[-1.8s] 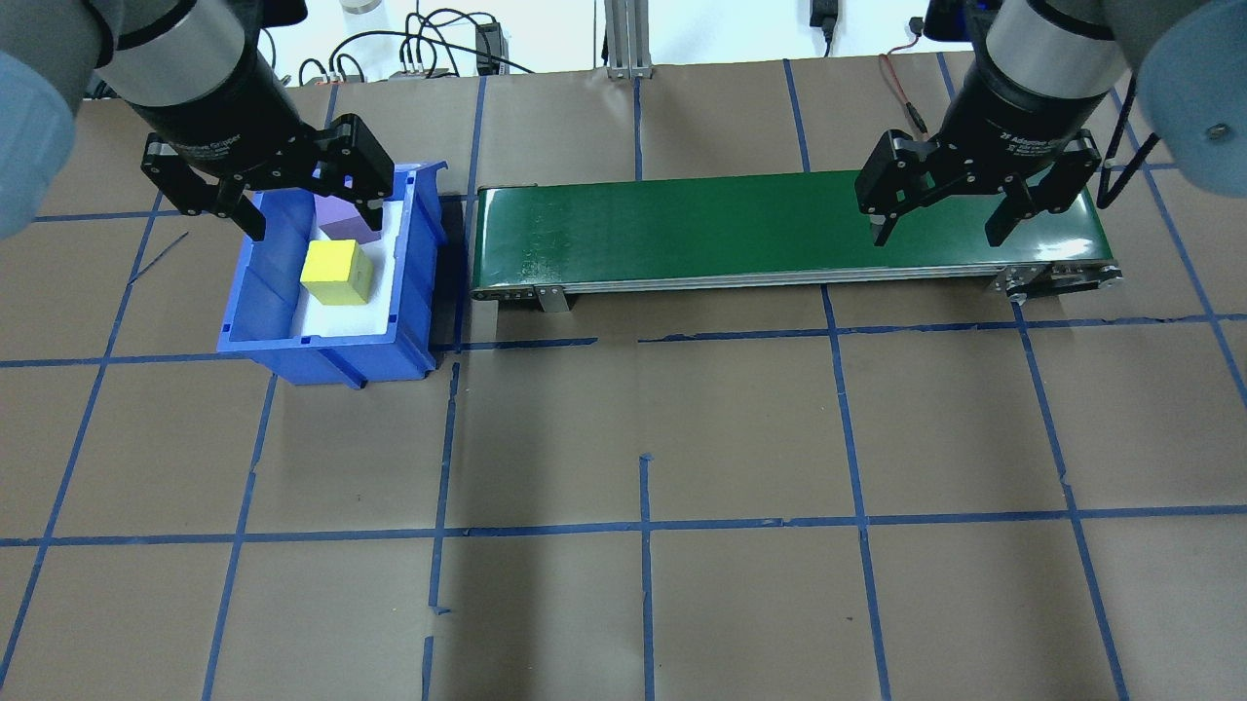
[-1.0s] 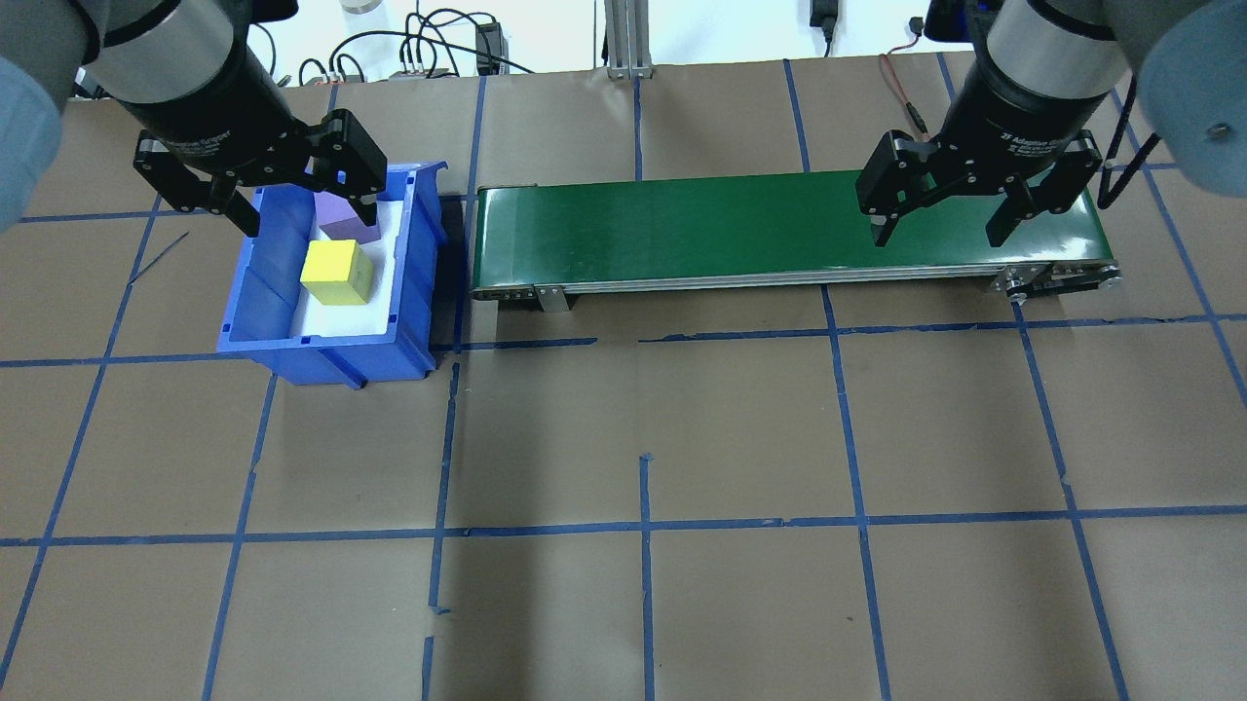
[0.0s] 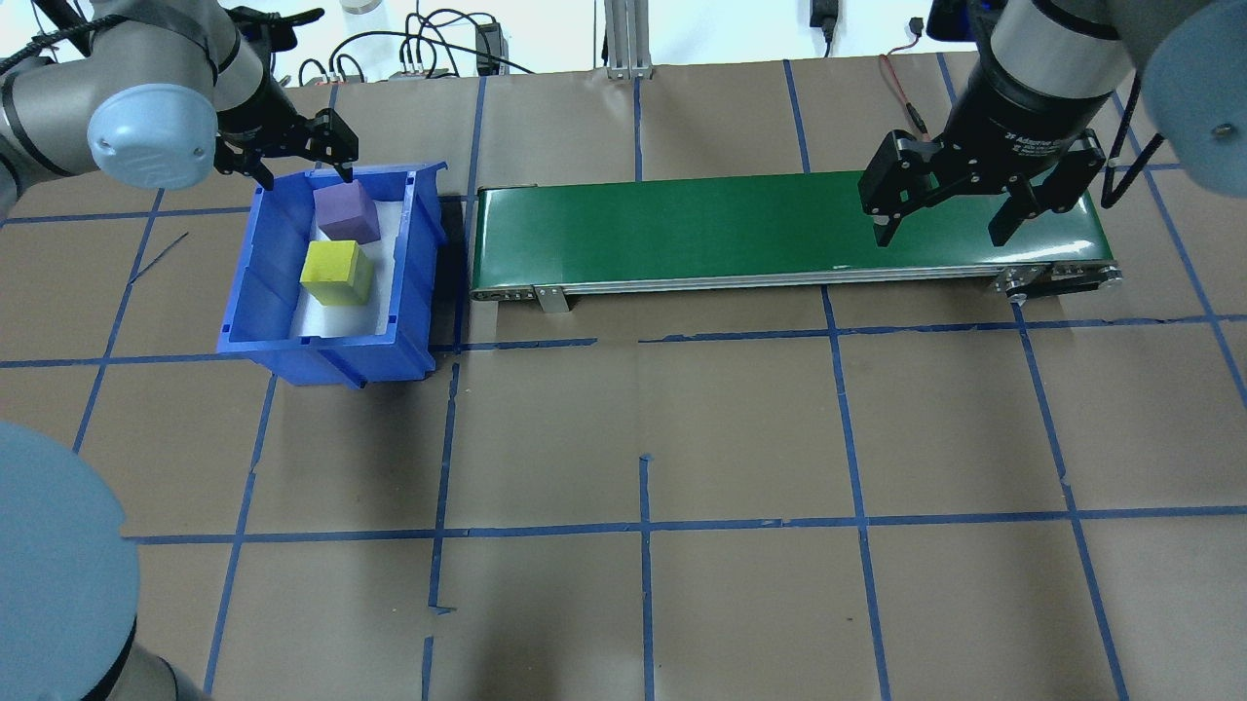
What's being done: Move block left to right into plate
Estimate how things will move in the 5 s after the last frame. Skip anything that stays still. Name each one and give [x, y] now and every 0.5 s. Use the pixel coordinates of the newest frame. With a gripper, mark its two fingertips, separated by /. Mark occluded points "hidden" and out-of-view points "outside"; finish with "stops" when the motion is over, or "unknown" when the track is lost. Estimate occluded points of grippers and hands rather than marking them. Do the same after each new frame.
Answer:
purple cube: [347, 210] [347, 210] [347, 210] [352, 212] [340, 188] [382, 149] [480, 176] [544, 212] [567, 215] [592, 213] [617, 211]
robot's left gripper: [275, 182]/[349, 175] [299, 195]/[366, 188] [315, 203]/[375, 196] [336, 212]/[370, 208] [328, 192]/[362, 189] [340, 124]/[379, 124] [483, 166]/[521, 168] [508, 202]/[578, 204] [491, 165]/[566, 163] [343, 155]/[424, 147] [287, 219]/[360, 216]
robot's right gripper: [882, 238]/[990, 238] [886, 237]/[994, 237] [889, 238]/[996, 239] [892, 239]/[1000, 239] [902, 241]/[1010, 237] [903, 241]/[1011, 237] [903, 241]/[1011, 237] [903, 240]/[1011, 236] [904, 240]/[1013, 235] [910, 237]/[1014, 223] [871, 206]/[964, 195]

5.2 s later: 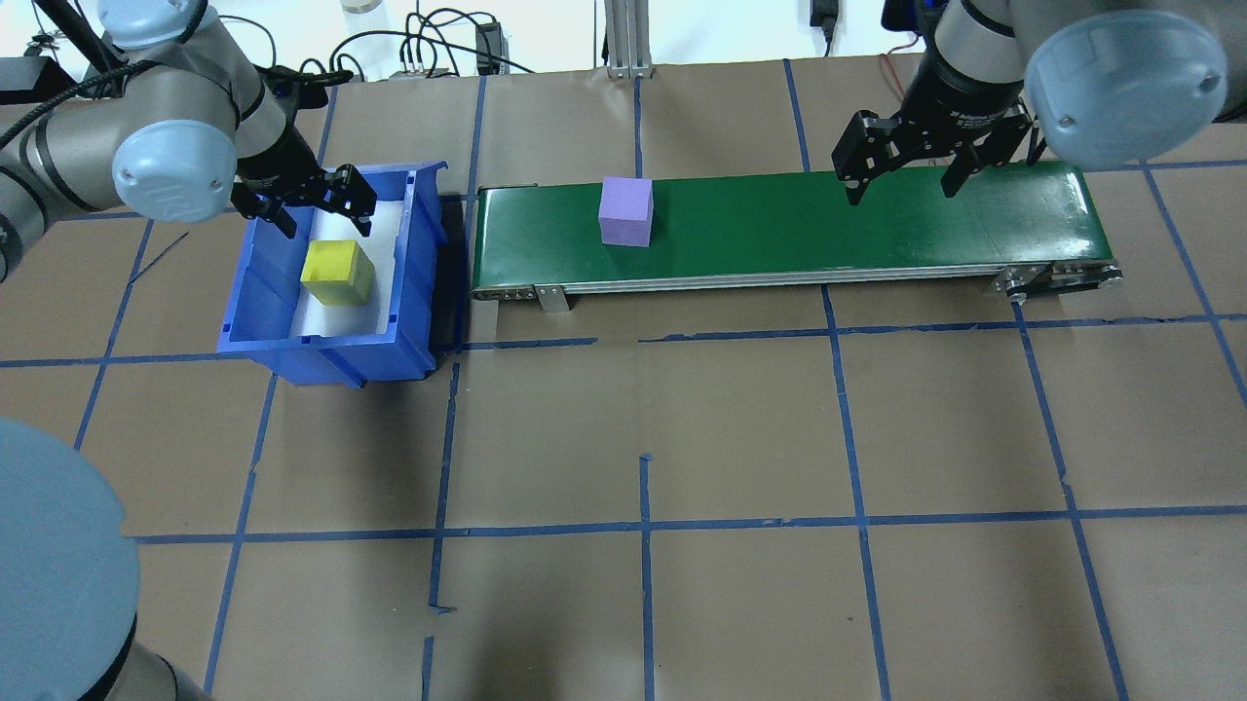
purple cube: [625, 210] [653, 210] [677, 208] [703, 207] [729, 206] [756, 206] [782, 204] [807, 203] [829, 204] [860, 194] [1006, 168]
yellow cube: [337, 271] [337, 271] [337, 271] [339, 268] [330, 234] [407, 189] [503, 197] [530, 227] [541, 227] [552, 221] [575, 216]
robot's left gripper: [297, 233]/[366, 231] [304, 247]/[369, 253] [314, 263]/[375, 270] [338, 282]/[373, 285] [320, 238]/[359, 237] [388, 169]/[432, 166] [507, 207]/[552, 207] [525, 237]/[568, 239] [527, 220]/[573, 222] [518, 210]/[585, 213] [496, 163]/[575, 163]
robot's right gripper: [852, 198]/[942, 191] [812, 181]/[891, 181] [792, 148]/[867, 154] [784, 166]/[857, 177] [781, 184]/[852, 198] [789, 177]/[859, 195] [791, 176]/[859, 195] [788, 180]/[855, 199] [804, 199]/[826, 205] [841, 202]/[860, 203] [965, 162]/[988, 158]

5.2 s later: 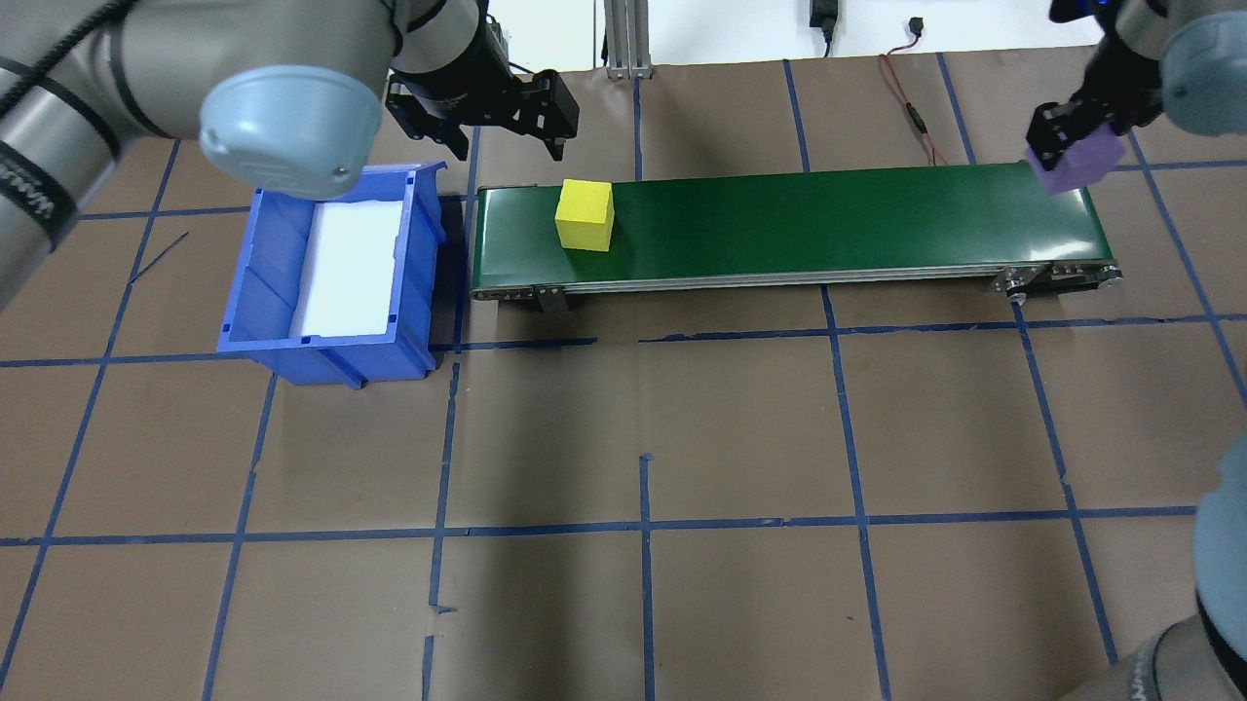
purple cube: [1076, 158] [1196, 179] hidden hidden hidden hidden hidden hidden hidden hidden hidden
yellow cube: [585, 214] [609, 213] [634, 212] [659, 211] [685, 210] [711, 208] [736, 207] [761, 206] [786, 206] [809, 204] [835, 203]
robot's left gripper: [472, 153]/[560, 153] [413, 203]/[513, 204] [368, 215]/[472, 217] [334, 213]/[441, 218] [325, 226]/[433, 231] stops
robot's right gripper: [1050, 163]/[1074, 156] outside outside outside outside outside [1078, 222]/[1157, 211] [934, 194]/[1010, 197] [852, 186]/[925, 202] [827, 174]/[896, 196] [814, 177]/[875, 200]

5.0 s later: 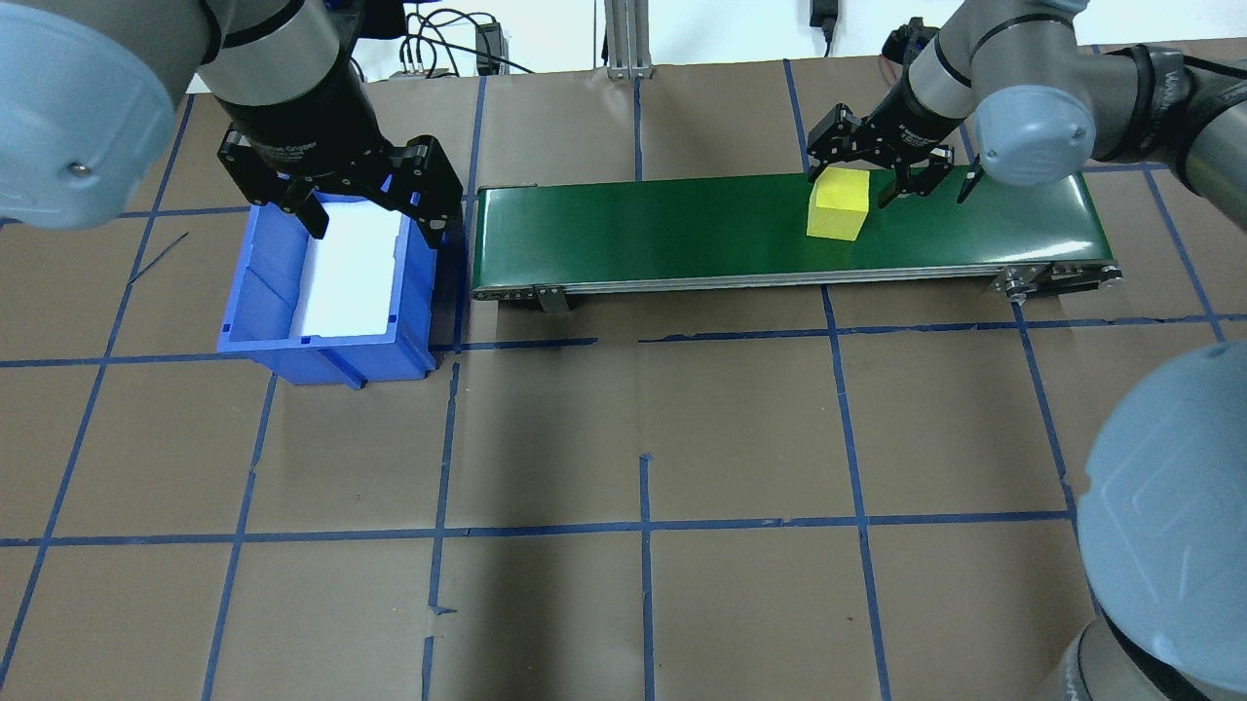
yellow cube: [838, 203] [864, 196] [926, 188] [1125, 228] hidden hidden hidden hidden hidden hidden hidden
robot's right gripper: [814, 180]/[872, 201] [825, 202]/[852, 210] [892, 182]/[923, 180] [1085, 215]/[1121, 208] outside outside outside outside outside outside outside

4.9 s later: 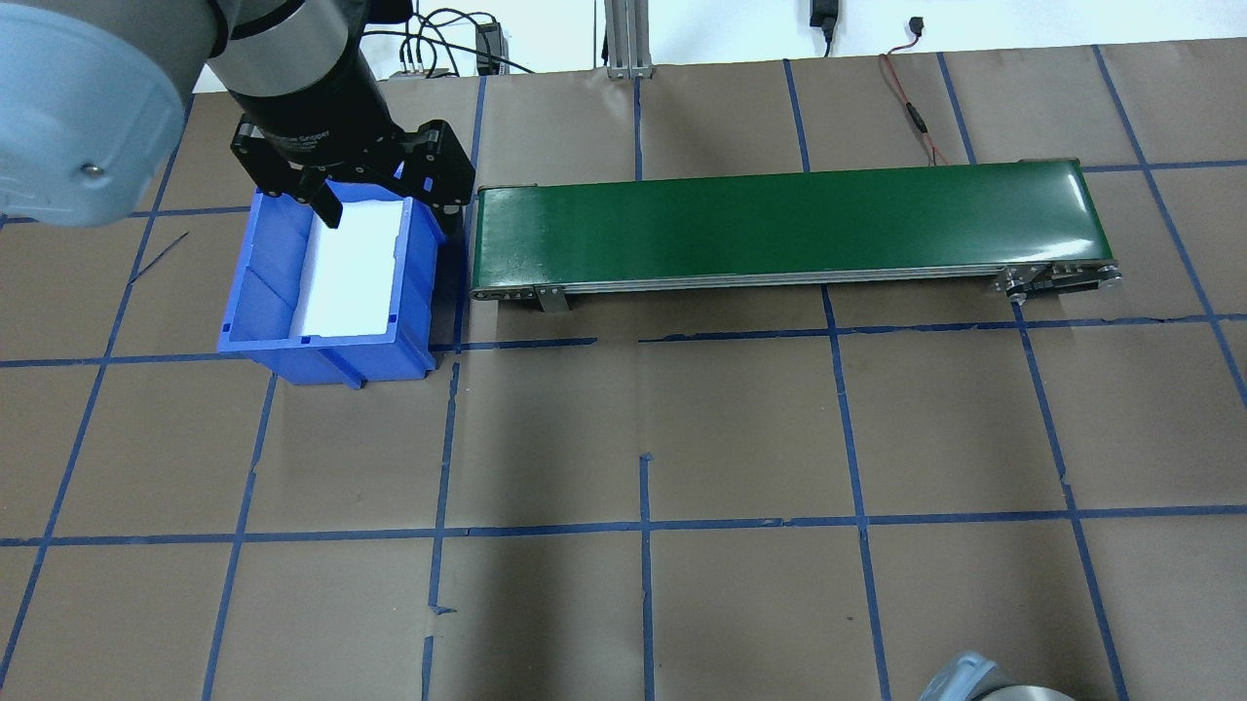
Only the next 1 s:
robot's right gripper: outside [1138, 216]/outside [905, 220]/[1019, 206]

